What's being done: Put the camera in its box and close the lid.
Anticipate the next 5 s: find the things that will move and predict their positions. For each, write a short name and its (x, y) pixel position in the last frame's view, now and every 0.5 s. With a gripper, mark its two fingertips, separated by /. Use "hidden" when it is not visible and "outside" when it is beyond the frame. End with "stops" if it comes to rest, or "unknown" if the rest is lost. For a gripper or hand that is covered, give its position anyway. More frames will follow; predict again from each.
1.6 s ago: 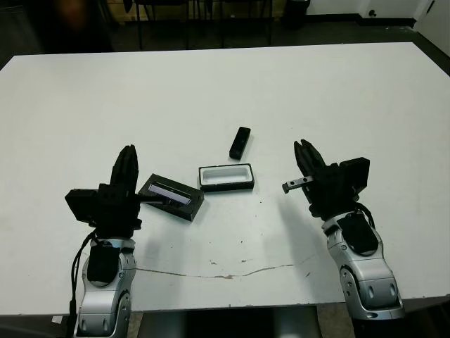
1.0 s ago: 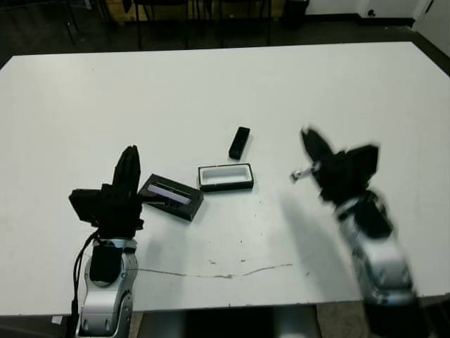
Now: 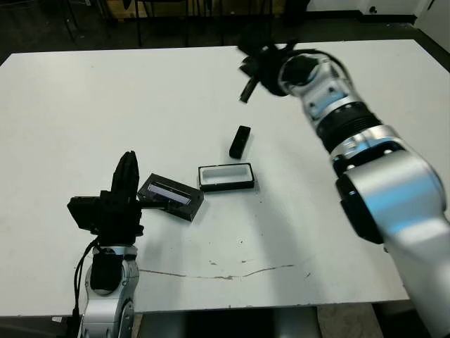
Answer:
small black camera: (240, 142) (240, 142) (240, 142) (240, 142) (240, 142) (240, 142) hidden hidden (256, 139) (261, 137) (261, 137)
right gripper: (240, 68)/(243, 62) (223, 98)/(226, 92) (207, 128)/(209, 122) (206, 140)/(208, 133) (210, 146)/(212, 140) (214, 153)/(216, 146) (221, 151)/(223, 144) (231, 154)/(233, 146) (250, 152)/(252, 145) (257, 145)/(259, 138) (262, 105)/(264, 99)

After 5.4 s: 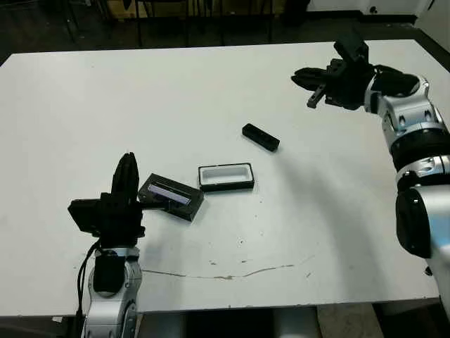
small black camera: (261, 137) (261, 137) (261, 137) (261, 137) (261, 137) (261, 137) (261, 137) (258, 138) (268, 105) (245, 103) (235, 142)
right gripper: (291, 77)/(295, 73) (286, 91)/(295, 79) (271, 118)/(290, 99) (263, 135)/(286, 111) (259, 145)/(284, 119) (255, 154)/(282, 128) (255, 151)/(273, 136) (256, 151)/(270, 137) (267, 121)/(281, 107) (253, 119)/(259, 100) (248, 154)/(246, 135)

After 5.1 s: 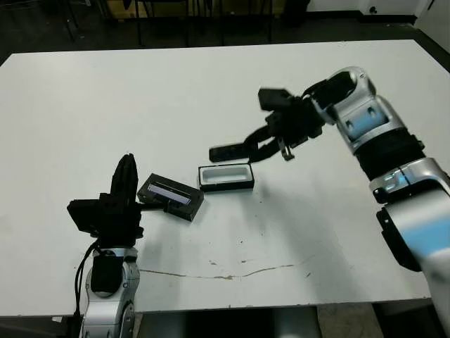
small black camera: (233, 151) (236, 167) (236, 171) (231, 172) (224, 173) stops
left gripper: (126, 154)/(131, 154) (126, 156)/(132, 154) (127, 156)/(132, 155) (127, 157)/(133, 156) (128, 157)/(134, 156) (128, 157)/(133, 156) (127, 156)/(133, 156) (120, 152)/(126, 151) (133, 105)/(137, 108) (153, 104)/(157, 108) (168, 150)/(172, 153)
right gripper: (247, 162)/(244, 143) (251, 175)/(245, 156) (251, 178)/(245, 160) (246, 179)/(239, 162) (239, 181)/(233, 163) (239, 181)/(231, 159) (245, 177)/(232, 140) (269, 141)/(286, 98) (298, 140)/(326, 114) (312, 152)/(328, 139) (317, 149)/(324, 142)

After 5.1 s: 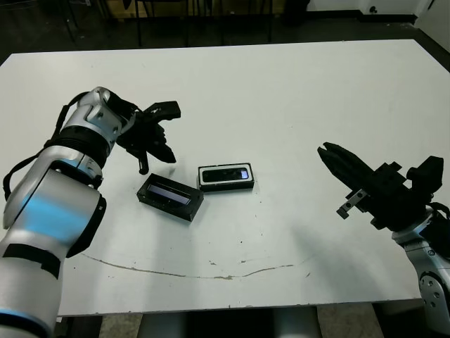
black box lid: (171, 197) (169, 198) (167, 210) (165, 223) (167, 230) stops
left gripper: (172, 159)/(175, 162) (162, 175)/(166, 178) (153, 194)/(156, 198) (146, 212)/(148, 216) (142, 212)/(144, 216) (134, 181)/(139, 187) (146, 176)/(163, 195) (156, 175)/(184, 207) (155, 191)/(191, 229) (152, 200)/(184, 241) (149, 205)/(180, 244)
right gripper: (318, 148)/(323, 143) (318, 153)/(324, 147) (319, 154)/(324, 149) (319, 154)/(325, 149) (320, 155)/(326, 150) (321, 156)/(328, 151) (322, 158)/(328, 153) (322, 160)/(328, 155) (321, 162)/(327, 158) (319, 165)/(325, 160) (319, 167)/(325, 162)

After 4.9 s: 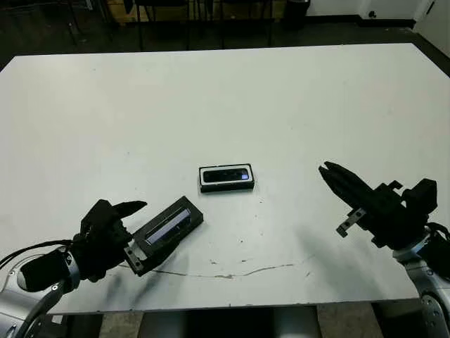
black box lid: (167, 230) (167, 229) (165, 222) (165, 200) (156, 142) (185, 149) (198, 161) (206, 170) (213, 170) (226, 170) (230, 171)
left gripper: (148, 204)/(179, 242) (152, 213)/(180, 249) (150, 213)/(175, 241) (147, 192)/(171, 217) (139, 130)/(156, 159) (172, 135)/(181, 160) (185, 149)/(195, 174) (191, 161)/(204, 187) (199, 160)/(210, 188) (212, 160)/(220, 188) (216, 161)/(224, 190)

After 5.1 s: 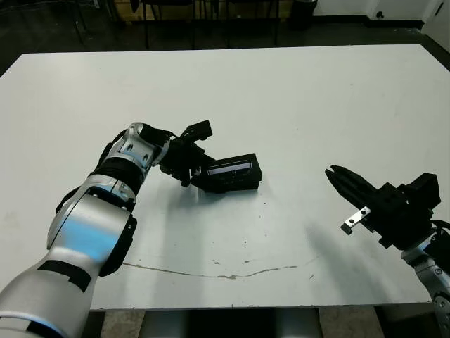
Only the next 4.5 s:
left gripper: (217, 161)/(225, 190) (218, 162)/(225, 191) (219, 162)/(224, 192) (184, 163)/(183, 201) (181, 155)/(181, 187) (199, 142)/(204, 157) (212, 134)/(221, 136) (202, 143)/(210, 144) (193, 152)/(199, 153) (187, 158)/(192, 158)
right gripper: (326, 170)/(331, 165) (324, 172)/(329, 168) (322, 175)/(327, 170) (321, 176)/(326, 171) (317, 172)/(323, 168) (313, 166)/(319, 162) stops

